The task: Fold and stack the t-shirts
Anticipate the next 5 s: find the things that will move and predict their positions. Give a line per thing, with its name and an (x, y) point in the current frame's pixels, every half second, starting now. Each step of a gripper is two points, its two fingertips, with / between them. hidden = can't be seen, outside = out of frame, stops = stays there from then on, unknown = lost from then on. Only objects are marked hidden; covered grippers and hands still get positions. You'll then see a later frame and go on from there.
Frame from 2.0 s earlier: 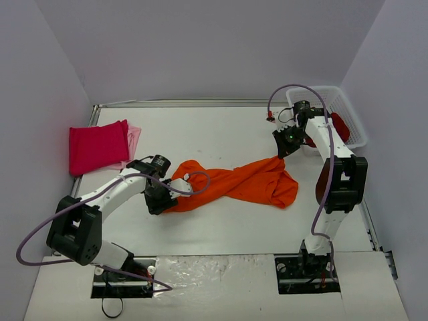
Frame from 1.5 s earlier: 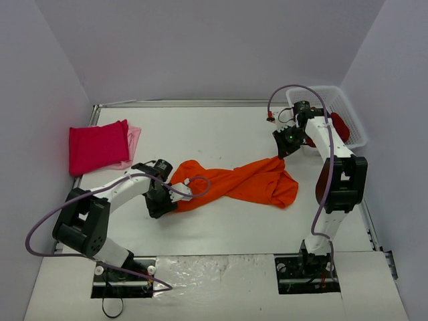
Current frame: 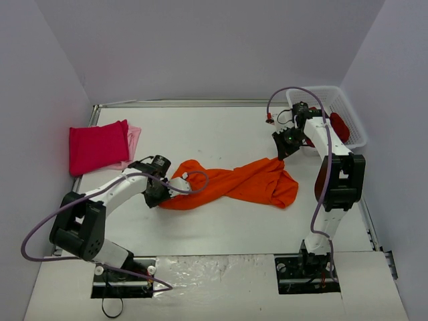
orange t-shirt: (233, 185) (234, 170) (206, 142) (215, 157) (220, 167) (223, 126) (223, 115) (218, 141) (220, 161) (224, 168) (224, 168)
robot's left gripper: (154, 205)/(154, 205) (132, 175)/(132, 175) (121, 122)/(121, 122) (112, 145)/(113, 145) (120, 115)/(120, 115) (134, 109)/(135, 109) (114, 116)/(114, 116) (102, 112)/(102, 112) (132, 109)/(133, 110) (133, 116)/(152, 126) (130, 141)/(150, 153)
robot's right gripper: (279, 159)/(279, 159) (283, 134)/(283, 134) (296, 101)/(296, 101) (309, 127)/(309, 127) (305, 90)/(305, 90) (293, 80)/(293, 80) (306, 93)/(306, 93) (322, 84)/(322, 84) (292, 93)/(292, 93) (271, 123)/(290, 114) (280, 139)/(297, 130)

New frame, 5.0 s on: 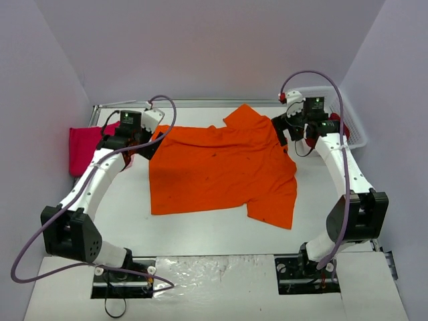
robot's left gripper: (129, 137)/(150, 148) (147, 158)/(148, 158) (152, 148)/(152, 148) (148, 148)/(148, 148) (148, 151)/(148, 151) (148, 151)/(148, 151) (151, 147)/(151, 147) (171, 161)/(171, 161) (173, 160)/(173, 160) (170, 157)/(170, 157) (168, 151)/(168, 151)
robot's right gripper: (279, 138)/(298, 128) (277, 135)/(277, 135) (265, 128)/(265, 128) (256, 136)/(256, 136) (255, 128)/(255, 128) (257, 125)/(257, 125) (259, 116)/(259, 116) (268, 126)/(268, 126) (269, 140)/(269, 140) (269, 147)/(269, 147) (269, 149)/(269, 149)

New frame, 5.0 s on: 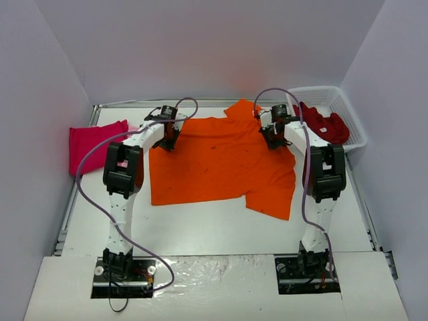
robot's left gripper: (168, 150)/(168, 150) (161, 143)/(161, 143) (156, 145)/(163, 148) (145, 142)/(156, 152) (133, 183)/(139, 195) (136, 192)/(141, 204) (138, 193)/(143, 204) (138, 190)/(140, 196) (138, 191)/(139, 195) (140, 196)/(140, 198) (140, 192)/(140, 192)
robot's right gripper: (269, 149)/(269, 149) (269, 150)/(269, 150) (269, 148)/(270, 147) (273, 146)/(285, 138) (277, 180)/(287, 173) (282, 179)/(292, 173) stops

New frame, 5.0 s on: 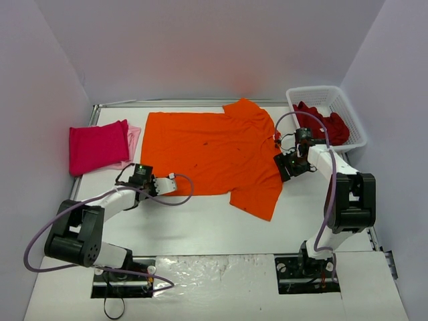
robot's left gripper: (140, 192)/(140, 192) (143, 198)/(143, 198) (142, 197)/(142, 197) (143, 196)/(143, 196) (146, 199)/(146, 199) (146, 197)/(146, 197) (147, 197)/(147, 197) (147, 197)/(147, 197) (147, 197)/(147, 197) (145, 193)/(145, 193) (142, 194)/(142, 194)
robot's right gripper: (283, 181)/(293, 177) (283, 182)/(291, 178) (280, 180)/(288, 176) (260, 188)/(265, 180) (269, 211)/(273, 202) (274, 221)/(275, 212) (270, 227)/(271, 218) (269, 225)/(271, 216) (271, 218)/(271, 217) (269, 213)/(269, 213) (272, 205)/(272, 205)

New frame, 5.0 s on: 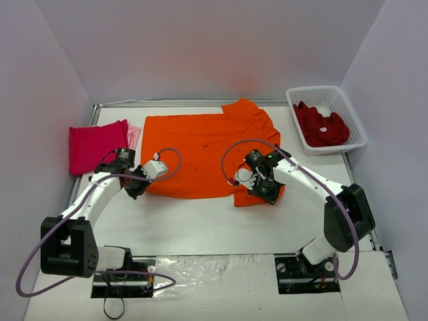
robot's left gripper: (142, 194)/(142, 194) (139, 201)/(139, 201) (138, 199)/(138, 199) (136, 191)/(136, 191) (134, 185)/(134, 185) (136, 177)/(136, 177) (137, 173)/(137, 173) (137, 172)/(137, 172) (136, 171)/(137, 173) (131, 169)/(134, 172) (130, 160)/(133, 164)
robot's right gripper: (272, 205)/(272, 205) (275, 209)/(275, 209) (273, 191)/(273, 191) (273, 175)/(273, 175) (269, 161)/(269, 161) (264, 146)/(264, 146) (261, 146)/(261, 146) (261, 144)/(261, 144) (259, 141)/(260, 140) (256, 136)/(258, 132) (274, 140)/(276, 137)

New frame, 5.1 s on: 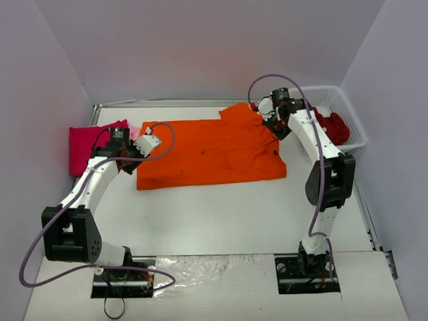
orange t-shirt: (213, 150) (213, 150) (213, 150) (213, 150) (213, 151) (214, 154) (214, 162) (213, 169) (213, 169) (214, 170) (219, 173)
robot's left gripper: (132, 165)/(134, 167) (141, 178)/(141, 178) (143, 177)/(143, 177) (144, 177)/(144, 177) (147, 182)/(147, 182) (144, 187)/(144, 187) (141, 202)/(141, 202) (141, 213)/(141, 213) stops
robot's right gripper: (279, 139)/(279, 139) (277, 169)/(277, 169) (274, 177)/(274, 177) (276, 177)/(276, 177) (276, 177)/(276, 177) (278, 180)/(278, 180) (285, 195)/(285, 195) (287, 189)/(287, 189) (277, 181)/(277, 181) (279, 182)/(279, 182) (289, 195)/(289, 195)

